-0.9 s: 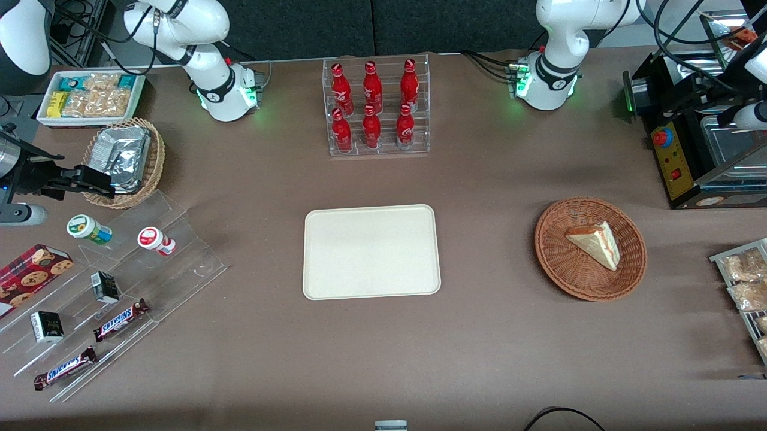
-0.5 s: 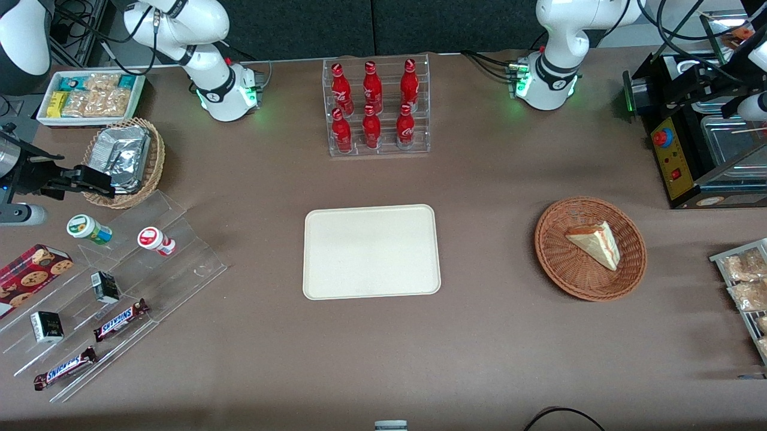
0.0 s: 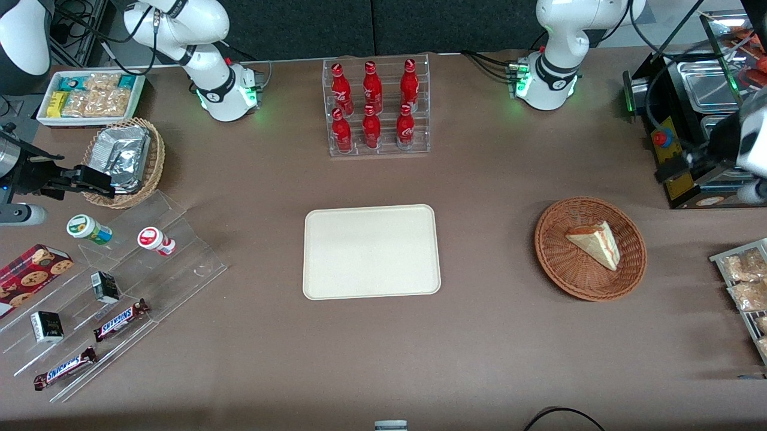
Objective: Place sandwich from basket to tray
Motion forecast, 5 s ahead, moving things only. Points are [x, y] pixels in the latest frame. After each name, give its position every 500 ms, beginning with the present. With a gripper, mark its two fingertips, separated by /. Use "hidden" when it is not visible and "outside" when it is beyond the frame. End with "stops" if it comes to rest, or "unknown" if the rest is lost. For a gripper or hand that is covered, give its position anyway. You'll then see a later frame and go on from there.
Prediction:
triangular sandwich: [597, 243] [597, 243] [597, 243] [597, 243] [597, 244] [597, 245] [596, 247] [601, 235] [554, 216] [466, 220] [410, 237]
gripper: [659, 179]/[703, 162] [636, 224]/[661, 198] [609, 236]/[626, 210] [601, 247]/[615, 221] [597, 248]/[610, 223] [595, 245]/[605, 224] [594, 240]/[596, 234] [599, 227]/[603, 221] [556, 198]/[561, 194] [457, 194]/[463, 192] [404, 221]/[410, 219]

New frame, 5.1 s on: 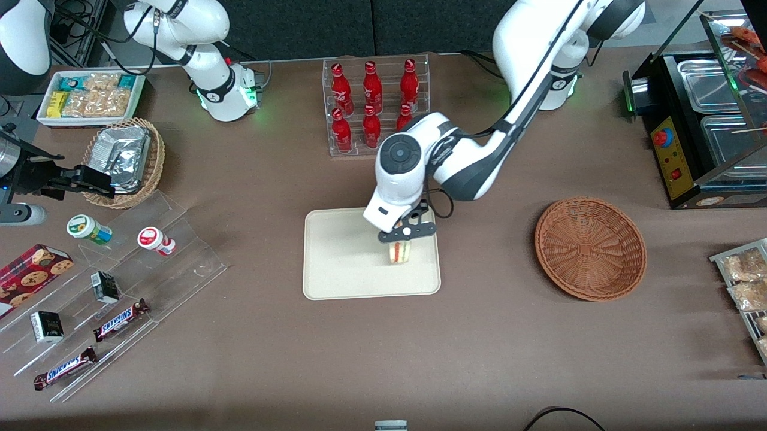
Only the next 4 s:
triangular sandwich: [399, 242] [387, 244] [380, 248] stops
gripper: [398, 223]/[403, 222] [385, 225]/[390, 224] [378, 231]/[383, 230] [377, 235]/[381, 234] [373, 236]/[387, 234] [365, 234]/[398, 227] [409, 208]/[448, 192] [497, 191]/[541, 170] [610, 149]/[662, 138]

